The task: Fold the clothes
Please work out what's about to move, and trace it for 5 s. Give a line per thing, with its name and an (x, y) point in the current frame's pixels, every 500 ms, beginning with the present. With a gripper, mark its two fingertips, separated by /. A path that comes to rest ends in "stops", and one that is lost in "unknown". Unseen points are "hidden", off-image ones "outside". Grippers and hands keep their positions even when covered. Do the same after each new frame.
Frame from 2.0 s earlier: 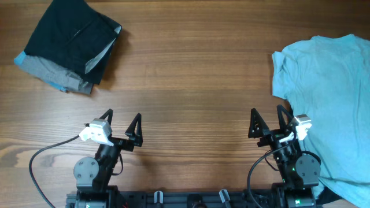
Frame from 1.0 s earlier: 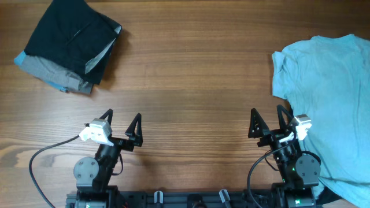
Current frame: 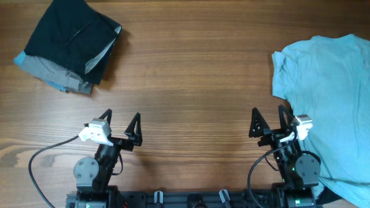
light blue t-shirt: (332, 110) (332, 110) (332, 110) (332, 110) (332, 110) (332, 110) (332, 109) (318, 109) (252, 121) (243, 124) (243, 124)
robot's left gripper: (111, 110)/(137, 113) (112, 110)/(137, 113) (102, 104)/(129, 102) (106, 94)/(133, 83) (114, 96)/(139, 86) (114, 98)/(139, 87) (115, 98)/(139, 88) (96, 76)/(125, 67) (69, 76)/(104, 65) (139, 60)/(163, 62) (190, 67)/(209, 74)
robot's right gripper: (254, 109)/(279, 106) (258, 106)/(275, 108) (249, 103)/(271, 102) (241, 68)/(267, 71) (272, 41)/(292, 52) (268, 55)/(283, 62) (298, 46)/(299, 47) (243, 31)/(243, 31) (137, 128)/(155, 111) (233, 55)/(259, 58) (247, 64)/(272, 71)

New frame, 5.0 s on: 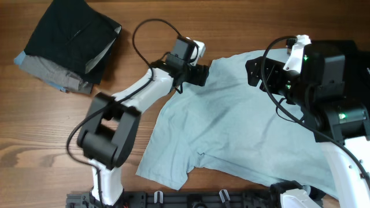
light blue t-shirt: (243, 124) (243, 124) (243, 124) (243, 124) (238, 118) (189, 97) (190, 98) (189, 97) (177, 94) stops
robot's left gripper: (190, 67)/(209, 74) (200, 76)/(201, 77) (161, 65)/(161, 66) (192, 78)/(203, 84) (179, 72)/(179, 72) (111, 69)/(119, 67) (167, 58)/(169, 59) (184, 60)/(184, 61) (143, 36)/(147, 35) (124, 12)/(149, 10) (99, 33)/(136, 30)
robot's right gripper: (247, 64)/(272, 71) (245, 67)/(270, 74) (245, 67)/(270, 74) (245, 68)/(271, 75) (245, 69)/(271, 76) (248, 70)/(275, 78) (248, 71)/(274, 79) (248, 71)/(275, 80) (245, 79)/(271, 88) (270, 80)/(276, 84) (256, 88)/(256, 89)

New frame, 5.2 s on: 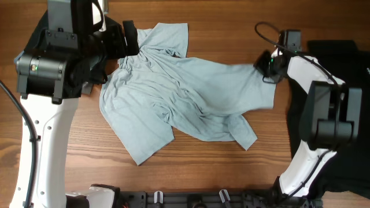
light blue t-shirt: (176, 92) (178, 91) (181, 91) (182, 90) (182, 90) (182, 90) (182, 90) (179, 90) (187, 83) (204, 71) (204, 72)
robot's left gripper: (99, 35)/(136, 32) (99, 38)/(136, 35) (99, 40)/(136, 37) (99, 42)/(136, 39) (99, 42)/(136, 39) (99, 42)/(136, 39) (99, 42)/(136, 39) (99, 43)/(136, 40) (99, 43)/(136, 40) (99, 55)/(135, 52) (98, 65)/(135, 62)
robot's right gripper: (258, 66)/(258, 67) (267, 33)/(278, 40) (299, 58)/(299, 58) (291, 77)/(291, 77) (299, 70)/(308, 79) (261, 64)/(282, 73) (261, 64)/(279, 72) (263, 66)/(263, 66) outside (280, 33)/(294, 53) (277, 83)/(294, 96)

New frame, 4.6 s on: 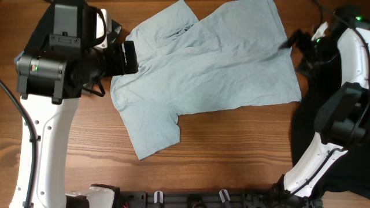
robot's left gripper: (99, 58)/(135, 55) (98, 65)/(135, 62) (98, 67)/(134, 64) (98, 69)/(134, 66) (98, 74)/(134, 71) (99, 83)/(135, 80) (120, 127)/(143, 122) (137, 141)/(148, 136) (134, 150)/(151, 137) (144, 135)/(144, 135) (134, 123)/(134, 123)
robot's right gripper: (278, 48)/(295, 68) (278, 83)/(297, 97) (283, 81)/(299, 93) (289, 83)/(306, 95) (293, 90)/(301, 96) (294, 92)/(295, 92) (296, 84)/(297, 84) (296, 85)/(297, 85) (296, 86)/(296, 86) (296, 86)/(296, 86) (311, 84)/(311, 85)

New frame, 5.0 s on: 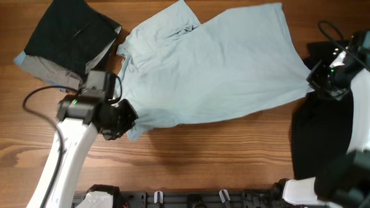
light blue t-shirt: (205, 70) (207, 82) (208, 73) (208, 70) (208, 70) (208, 70) (208, 70) (203, 73) (191, 78) (186, 80) (185, 81)
robot's left gripper: (134, 123)/(134, 123) (127, 140)/(127, 140) (134, 102)/(134, 102) (142, 76)/(142, 76) (139, 72)/(139, 72) (134, 73)/(139, 71) (130, 98)/(147, 92) (126, 120)/(147, 114) (117, 126)/(117, 126) (105, 128)/(106, 128) (103, 125)/(103, 124)
robot's right gripper: (311, 84)/(311, 85) (328, 90)/(329, 90) (326, 81)/(327, 81) (324, 75)/(325, 75) (317, 65)/(317, 65) (311, 61)/(317, 67) (299, 67)/(318, 85) (293, 75)/(313, 93) (292, 77)/(312, 95) (269, 105)/(287, 121) (283, 119)/(283, 119)

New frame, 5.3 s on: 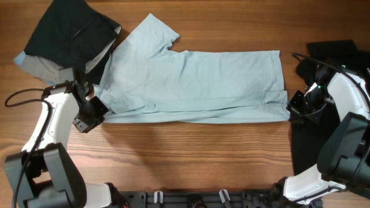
robot's left gripper: (101, 122)/(101, 122) (93, 131)/(105, 122) (108, 77)/(118, 72) (115, 86)/(131, 81) (113, 116)/(131, 111) (112, 129)/(119, 126) (105, 129)/(105, 129) stops
robot's right gripper: (291, 120)/(291, 121) (289, 119)/(301, 127) (291, 67)/(303, 77) (291, 93)/(306, 103) (281, 107)/(305, 124) (299, 114)/(326, 132) (303, 102)/(326, 123) (313, 102)/(333, 125) (319, 100)/(338, 123) (320, 88)/(337, 111) (332, 71)/(331, 98)

